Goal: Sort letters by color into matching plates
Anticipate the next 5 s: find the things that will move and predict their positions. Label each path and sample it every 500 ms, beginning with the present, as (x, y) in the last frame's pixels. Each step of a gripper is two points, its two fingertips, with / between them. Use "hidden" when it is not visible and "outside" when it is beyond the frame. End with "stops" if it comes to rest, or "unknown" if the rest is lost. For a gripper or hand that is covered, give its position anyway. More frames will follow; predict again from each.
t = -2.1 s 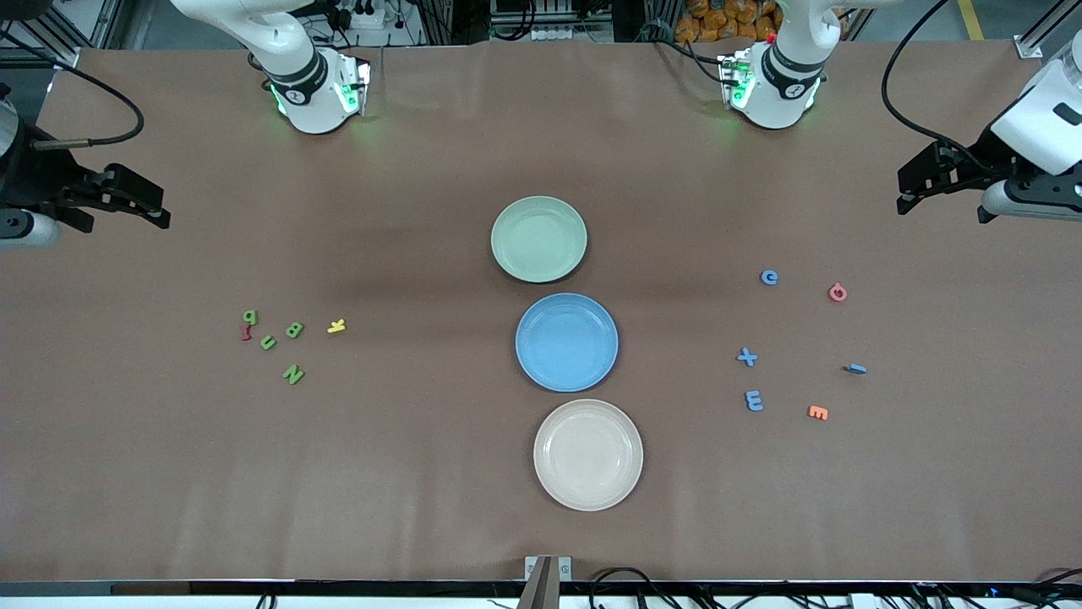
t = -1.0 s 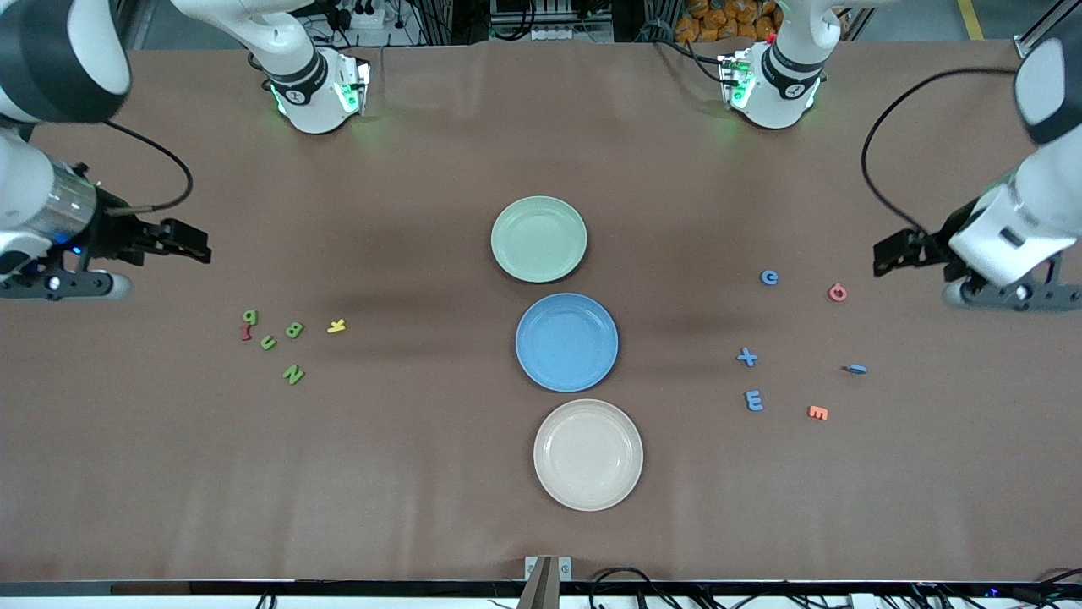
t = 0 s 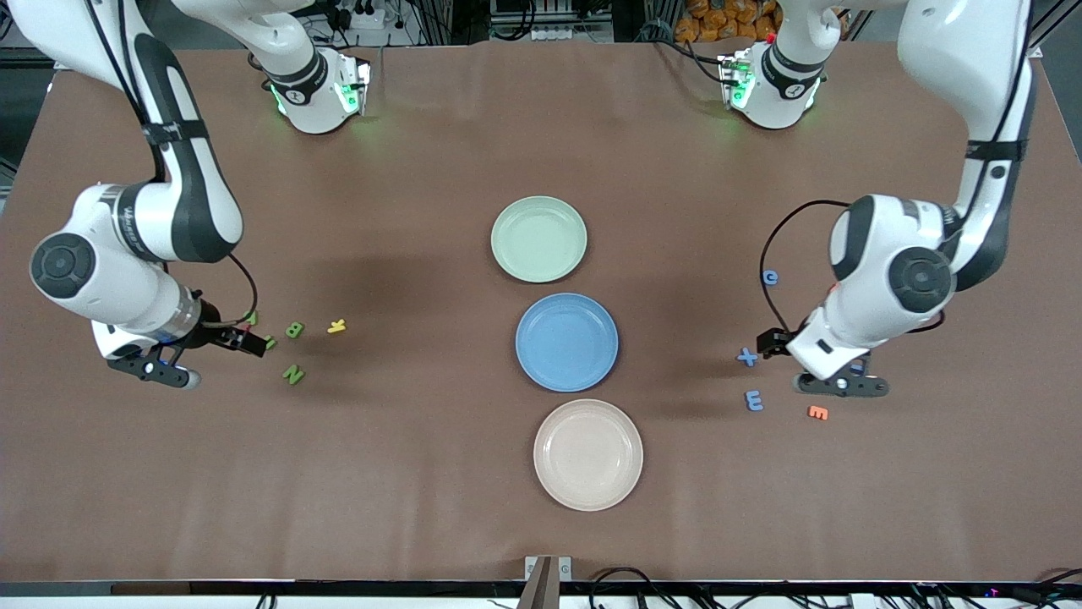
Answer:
green letter N: (294, 374) (294, 374) hidden hidden hidden hidden hidden hidden hidden hidden (378, 343)
robot's left gripper: (767, 355)/(818, 358) (738, 355)/(786, 365) (730, 344)/(773, 362) (731, 335)/(771, 357) (733, 338)/(773, 360) (731, 345)/(770, 367) (729, 348)/(765, 367) (730, 356)/(746, 362) (724, 357)/(740, 362) (696, 362)/(713, 364) (650, 355)/(668, 355)
robot's right gripper: (215, 338)/(260, 351) (239, 356)/(276, 377) (264, 359)/(294, 386) (275, 361)/(303, 385) (285, 361)/(309, 381) (288, 364)/(307, 379) (290, 367)/(303, 377) (292, 370)/(302, 378) (300, 369)/(311, 378) (335, 354)/(348, 362) (375, 335)/(389, 340)

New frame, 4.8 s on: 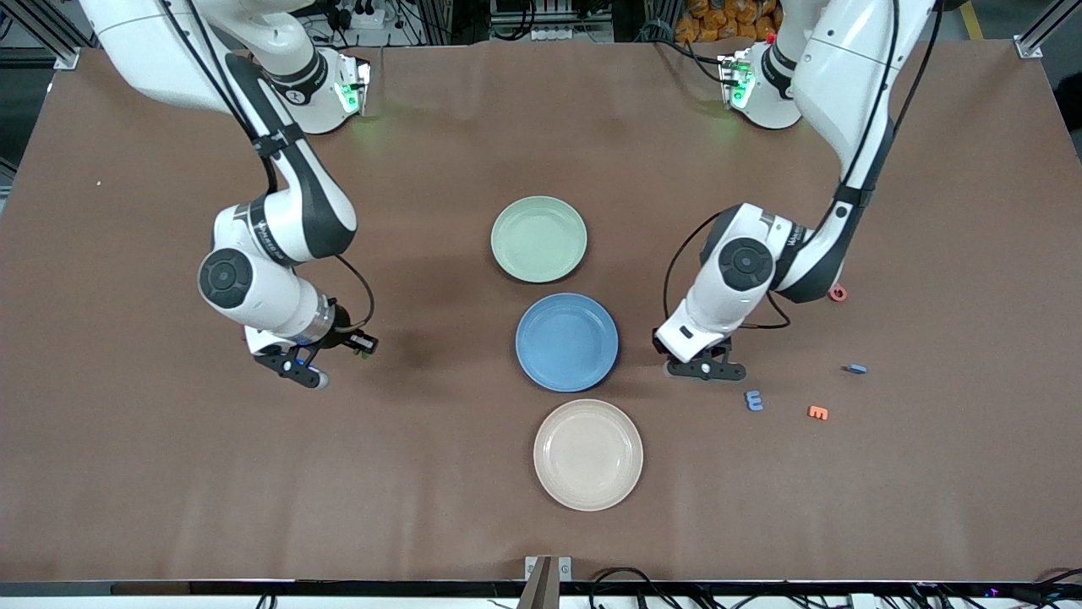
green letter N: (362, 350) (401, 332) (442, 308) (482, 282) (520, 253) (532, 243) stops
robot's left gripper: (671, 358)/(688, 360) (619, 346)/(637, 346) (592, 344)/(609, 341) (577, 346)/(620, 338) (616, 353)/(662, 346) (680, 346)/(725, 338) (706, 320)/(750, 314) (731, 307)/(775, 299) (740, 297)/(780, 288) (754, 290)/(795, 282) (750, 286)/(790, 278)
robot's right gripper: (358, 342)/(371, 348) (399, 324)/(413, 329) (439, 301)/(453, 305) (476, 279)/(491, 281) (513, 249)/(527, 250) (524, 232)/(540, 234) (504, 223)/(545, 233) (417, 231)/(460, 252) (313, 260)/(351, 292) (257, 282)/(291, 313) (266, 293)/(297, 315)

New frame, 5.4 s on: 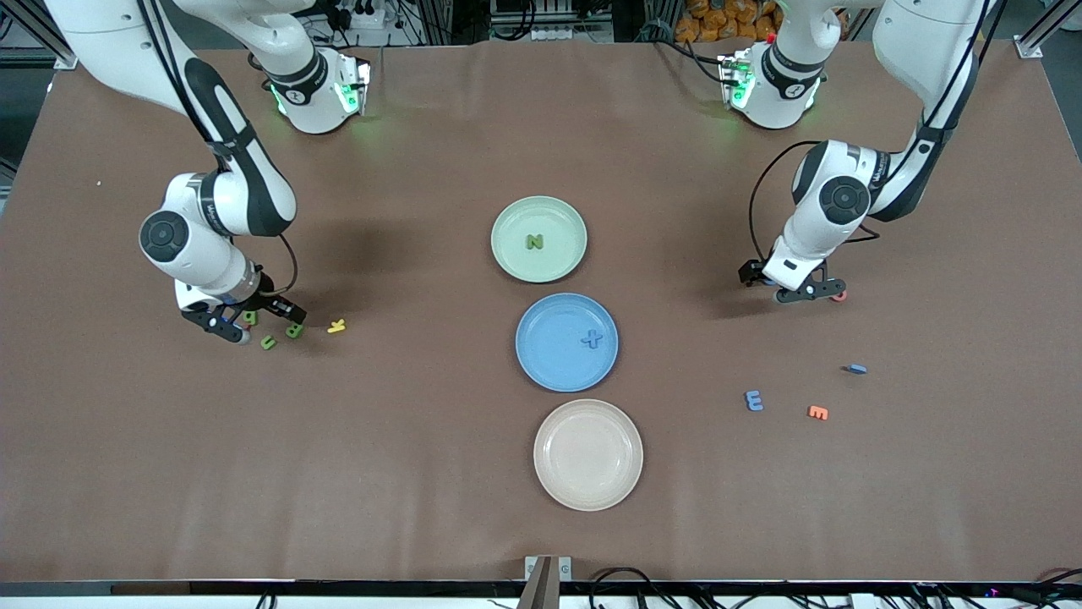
round blue letter C: (769, 277) hidden hidden hidden hidden hidden hidden hidden (551, 364) stops
robot's left gripper: (749, 283)/(789, 276) (751, 284)/(784, 278) (760, 285)/(777, 282) (750, 296)/(766, 293) (709, 321)/(725, 318) (648, 338)/(663, 334) (594, 346)/(609, 340) (566, 344)/(580, 339) (563, 347)/(595, 337) (619, 367)/(659, 349) (734, 396)/(766, 365)
robot's right gripper: (270, 305)/(299, 319) (271, 314)/(298, 326) (277, 318)/(301, 331) (282, 326)/(300, 335) (288, 328)/(298, 333) (285, 321)/(296, 326) (307, 313)/(317, 318) (351, 302)/(363, 308) (407, 283)/(418, 289) (463, 258)/(475, 264) (511, 233)/(522, 238)

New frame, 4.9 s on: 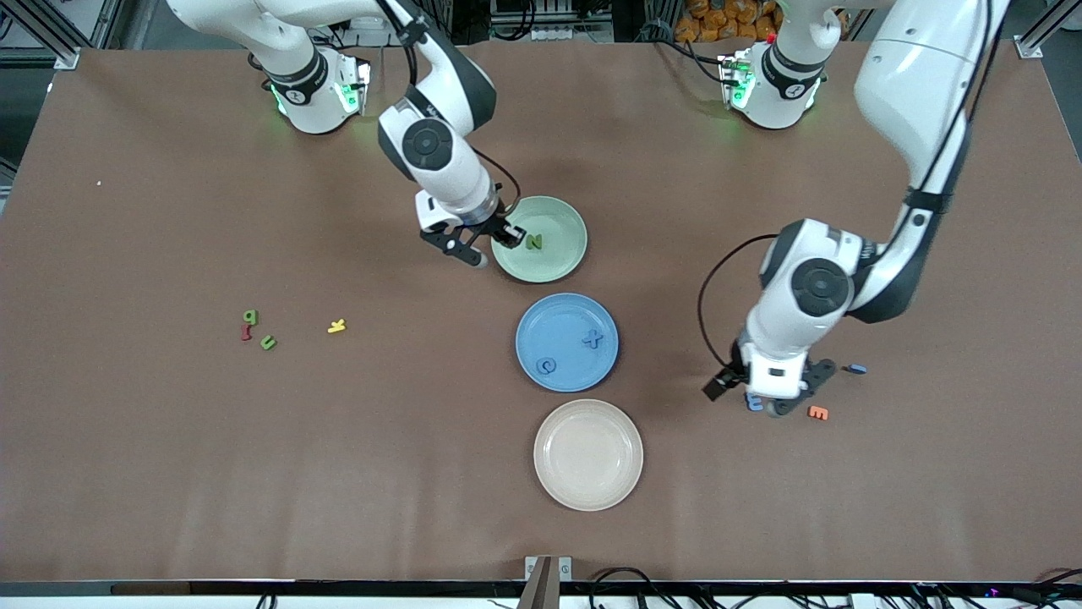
small blue letter: (855, 367) hidden (855, 367) (855, 367) (855, 367) (855, 367) (855, 367) (855, 367) (850, 369) (842, 373) (835, 377)
robot's left gripper: (714, 394)/(749, 365) (776, 397)/(798, 358) (846, 397)/(858, 354) (870, 395)/(879, 351) (857, 395)/(866, 353) (851, 398)/(859, 356) (849, 399)/(856, 358) (855, 391)/(859, 366) (863, 379)/(864, 375) (863, 380)/(863, 375) (845, 387)/(846, 382)
robot's right gripper: (501, 238)/(512, 243) (534, 218)/(544, 223) (532, 215)/(544, 220) (527, 212)/(550, 225) (499, 216)/(523, 232) (437, 243)/(460, 266) (350, 274)/(370, 313) (285, 296)/(304, 333) (281, 305)/(299, 341) (272, 313)/(294, 342) (265, 318)/(287, 340)

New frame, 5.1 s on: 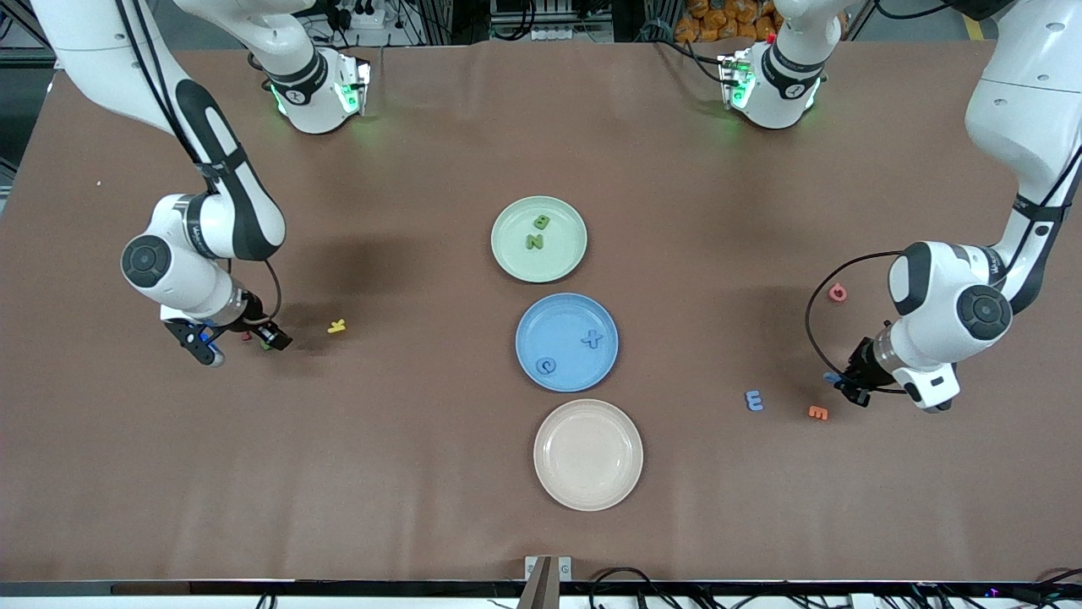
small blue letter: (833, 377) (773, 375) (686, 357) (597, 334) (565, 336) (548, 348) stops
robot's left gripper: (841, 388)/(842, 383) (780, 389)/(782, 385) (689, 371)/(692, 367) (602, 337)/(605, 334) (576, 336)/(585, 330) (571, 357)/(607, 339) (605, 365)/(648, 350) (689, 390)/(734, 377) (723, 392)/(769, 384) (734, 391)/(778, 382) (740, 390)/(782, 379)
robot's right gripper: (265, 321)/(286, 342) (262, 326)/(283, 344) (262, 328)/(279, 343) (262, 332)/(279, 346) (264, 336)/(276, 346) (266, 340)/(274, 346) (271, 340)/(279, 347) (310, 333)/(318, 340) (367, 318)/(376, 325) (419, 296)/(428, 303) (452, 276)/(460, 283)

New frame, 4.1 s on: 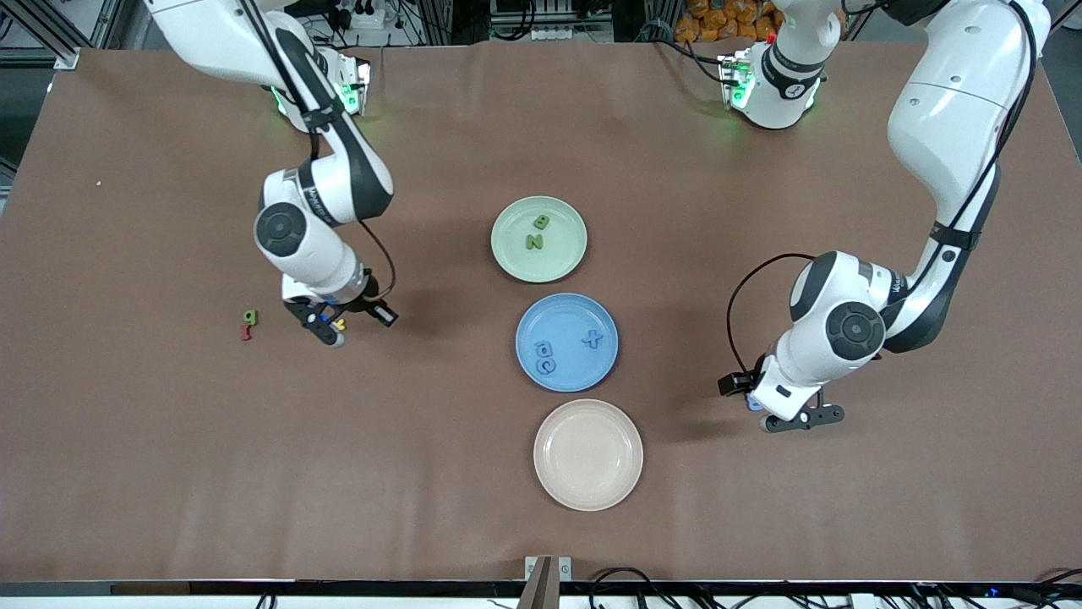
green letter U: hidden hidden hidden (506, 247) (522, 240) (534, 237) stops
light blue letter E: (754, 401) (754, 401) (754, 401) (754, 401) hidden hidden hidden (743, 399) (721, 395) (665, 371) (604, 342)
robot's left gripper: (729, 392)/(774, 384) (733, 390)/(776, 381) (743, 390)/(786, 379) (739, 393)/(781, 383) (735, 398)/(778, 388) (739, 400)/(774, 392) (751, 403)/(765, 400) (752, 406)/(765, 403) (727, 404)/(740, 400) (671, 378)/(684, 373) (611, 347)/(623, 342)
robot's right gripper: (382, 312)/(391, 319) (430, 290)/(439, 297) (461, 269)/(470, 275) (499, 243)/(508, 249) (524, 230)/(533, 236) (528, 227)/(539, 234) (520, 221)/(550, 244) (479, 236)/(510, 266) (391, 250)/(426, 279) (307, 261)/(348, 281) (231, 279)/(274, 280)

